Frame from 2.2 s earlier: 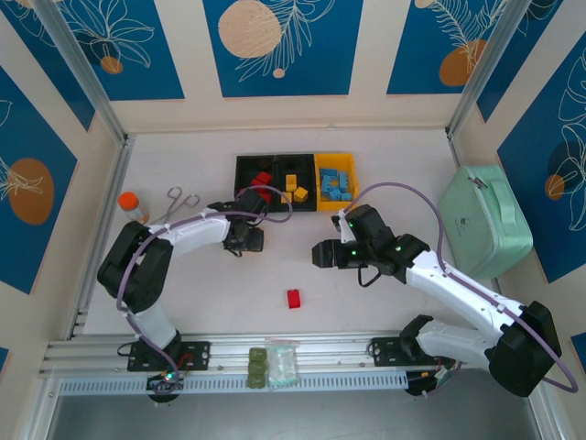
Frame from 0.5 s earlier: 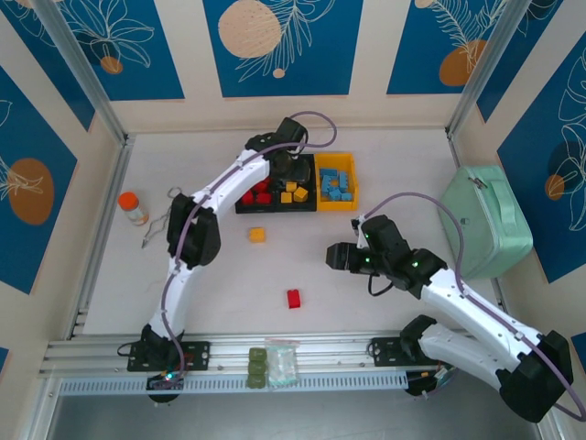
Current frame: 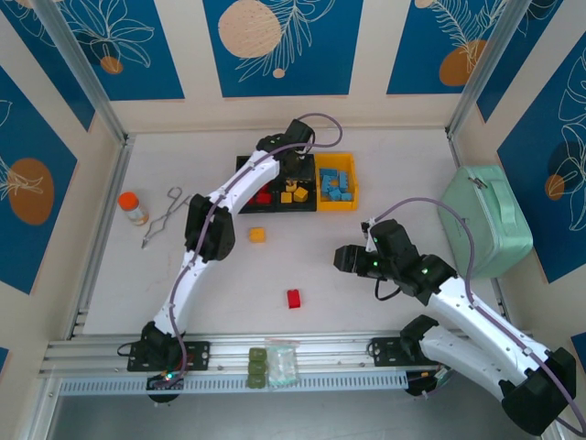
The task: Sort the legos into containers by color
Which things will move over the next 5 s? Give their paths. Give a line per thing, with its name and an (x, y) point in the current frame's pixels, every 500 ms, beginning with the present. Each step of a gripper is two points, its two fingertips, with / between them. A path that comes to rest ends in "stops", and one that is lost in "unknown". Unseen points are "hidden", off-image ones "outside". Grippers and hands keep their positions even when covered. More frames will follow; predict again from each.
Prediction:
robot's left gripper: (295, 174)/(307, 175) (292, 173)/(310, 175) (278, 180)/(298, 182) (246, 215)/(270, 218) (241, 228)/(267, 229) (248, 235)/(262, 236) (257, 219)/(269, 219) (280, 192)/(293, 192) (296, 171)/(309, 172) (290, 163)/(303, 164) (288, 162)/(302, 164)
robot's right gripper: (338, 257)/(355, 259) (339, 257)/(356, 260) (334, 258)/(351, 261) (314, 262)/(333, 261) (305, 262)/(325, 260) (307, 261)/(326, 259) (308, 259)/(328, 258) (320, 257)/(340, 257) (327, 258)/(346, 259) (330, 259)/(349, 261) (331, 258)/(351, 260)

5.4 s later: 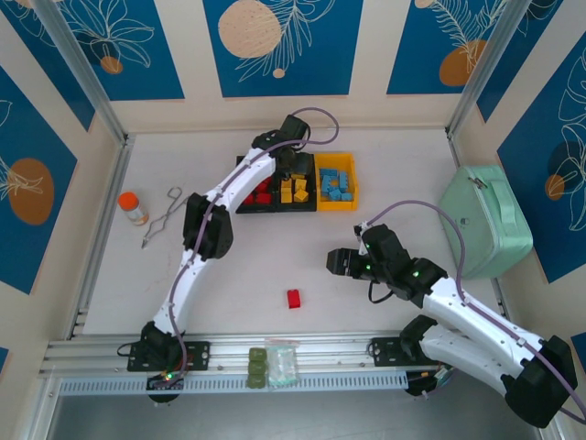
red lego brick: (293, 298) (293, 298) (293, 298) (293, 297) (293, 295) (285, 270) (270, 218) (264, 187) (262, 177) (259, 179) (257, 180)
robot's left gripper: (289, 165)/(305, 167) (278, 174)/(296, 176) (247, 229)/(267, 229) (223, 273)/(244, 269) (222, 280)/(242, 275) (221, 283)/(241, 276) (220, 283)/(240, 275) (220, 282)/(239, 273) (220, 282)/(239, 273) (221, 276)/(239, 267) (224, 269)/(242, 261)
robot's right gripper: (331, 259)/(351, 261) (326, 261)/(346, 262) (308, 271)/(329, 270) (288, 284)/(309, 281) (291, 298)/(300, 295) (283, 272)/(291, 270) (269, 217)/(277, 215) (259, 183)/(267, 182) (263, 174)/(272, 173) (259, 170)/(273, 168) (262, 182)/(279, 179)

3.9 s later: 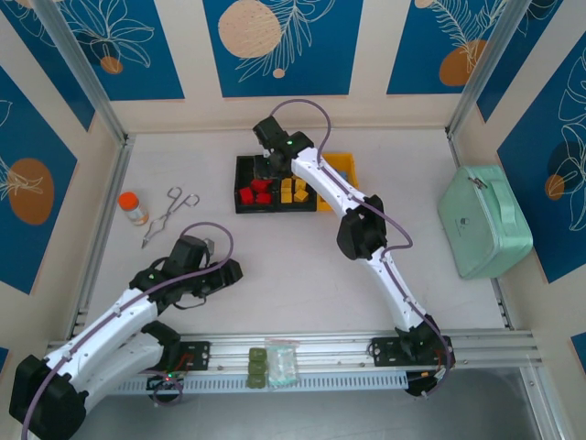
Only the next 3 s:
robot's left gripper: (220, 282)/(239, 273) (221, 277)/(239, 268) (224, 270)/(242, 262) (223, 259)/(244, 252) (199, 240)/(231, 235) (161, 228)/(197, 227) (164, 221)/(196, 220)
robot's right gripper: (263, 175)/(271, 174) (259, 170)/(273, 168) (261, 180)/(276, 178) (282, 206)/(314, 201) (331, 224)/(363, 223) (369, 223)/(403, 223) (379, 217)/(411, 219)

